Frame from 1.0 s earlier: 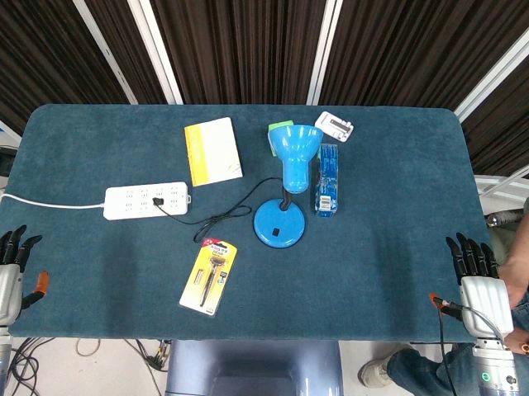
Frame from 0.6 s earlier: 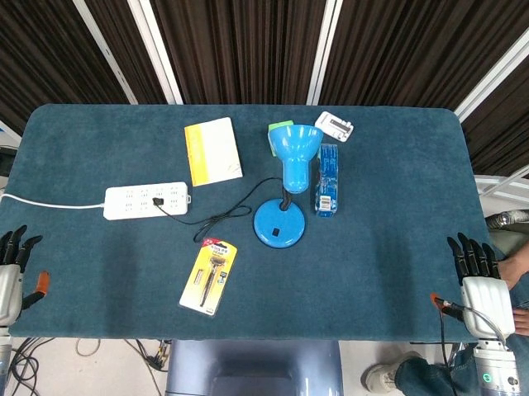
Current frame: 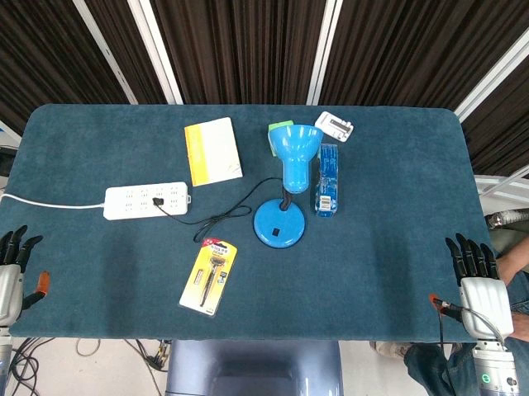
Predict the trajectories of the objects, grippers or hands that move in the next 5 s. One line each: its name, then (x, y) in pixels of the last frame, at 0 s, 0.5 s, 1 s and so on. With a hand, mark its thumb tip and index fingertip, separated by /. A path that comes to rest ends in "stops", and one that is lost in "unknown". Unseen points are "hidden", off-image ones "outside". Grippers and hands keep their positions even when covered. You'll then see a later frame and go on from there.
right robot hand: (431, 295)/(446, 238) (417, 290)/(425, 239) (367, 257)/(351, 224) (326, 253)/(309, 226) (302, 257)/(286, 231) (294, 258)/(278, 230) (290, 258)/(275, 231) (292, 261)/(275, 231) (293, 262)/(274, 232) (295, 252)/(279, 221) (354, 263)/(348, 219)

